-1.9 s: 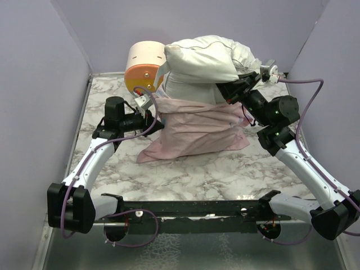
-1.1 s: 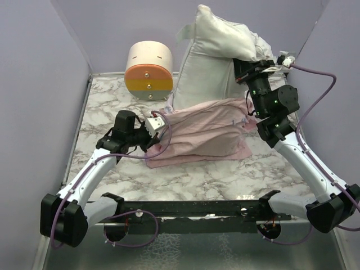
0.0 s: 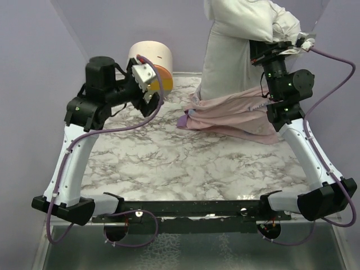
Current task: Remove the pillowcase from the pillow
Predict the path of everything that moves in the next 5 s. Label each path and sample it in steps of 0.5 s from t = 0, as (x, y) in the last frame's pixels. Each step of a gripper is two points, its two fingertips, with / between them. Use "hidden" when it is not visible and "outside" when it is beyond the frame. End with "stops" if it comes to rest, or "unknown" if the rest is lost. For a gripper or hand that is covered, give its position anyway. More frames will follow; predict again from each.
white pillow: (242, 59) (196, 77) (185, 87) (184, 85) (183, 84) (182, 80) (172, 74) (153, 71) (153, 78) (154, 78) (160, 79)
pink pillowcase: (232, 116) (207, 117) (195, 124) (197, 124) (198, 125) (197, 123) (188, 124) (153, 130) (148, 135) (150, 134) (155, 137)
robot's left gripper: (151, 81)/(164, 103) (160, 44)/(176, 70) (162, 68)/(164, 72) (155, 61)/(156, 62) (154, 63)/(154, 63) (144, 51)/(145, 51) (136, 40)/(137, 41) (130, 22)/(131, 23) (136, 29)/(137, 29) stops
robot's right gripper: (251, 32)/(252, 32) (186, 73)/(187, 72) (169, 89)/(176, 78) (221, 93)/(234, 88) (222, 105)/(227, 106) (231, 105)/(231, 106) (232, 117)/(232, 118) (218, 122)/(228, 122) (188, 130)/(195, 118) (187, 126)/(187, 126) (193, 137)/(199, 132)

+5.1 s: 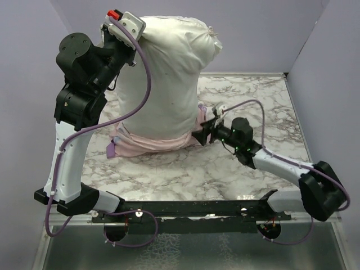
white pillow: (161, 79) (164, 91) (166, 102) (188, 93) (190, 97) (194, 100) (198, 94) (213, 75) (242, 51) (252, 59) (228, 88)
pink pillowcase: (155, 138) (162, 142) (161, 144) (162, 137) (164, 138) (167, 142) (167, 142) (153, 141) (133, 132) (138, 131) (143, 134)
robot's left gripper: (139, 28)/(140, 29) (160, 51)/(161, 52) (182, 66)/(183, 67) (137, 65)/(155, 83) (110, 108)/(123, 122) (122, 121)/(131, 135) (128, 134)/(128, 134) (110, 133)/(110, 134) (74, 125)/(75, 125) (119, 107)/(119, 107) (123, 86)/(139, 100)
robot's right gripper: (191, 132)/(200, 124) (194, 73)/(210, 44) (172, 84)/(178, 58) (216, 67)/(217, 65) (216, 74)/(217, 72) (218, 79)/(219, 77) (226, 65)/(227, 63) (261, 34)/(263, 33) (302, 12)/(305, 13) (286, 12)/(288, 12) (283, 27)/(285, 27)

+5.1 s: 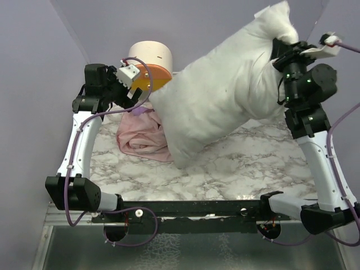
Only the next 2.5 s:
white pillow: (223, 93) (218, 121) (223, 122) (223, 122) (215, 117) (210, 115)
pink pillowcase: (144, 134) (140, 130) (140, 129) (143, 129) (138, 129) (135, 129)
robot's left gripper: (121, 86)/(138, 100) (113, 93)/(132, 103) (104, 110)/(123, 112) (115, 131)/(134, 132) (111, 126)/(130, 125) (110, 126)/(129, 125)
robot's right gripper: (278, 37)/(280, 38) (265, 94)/(286, 103) (277, 121)/(296, 133) (262, 129)/(280, 138) (249, 122)/(268, 125) (241, 121)/(260, 119)

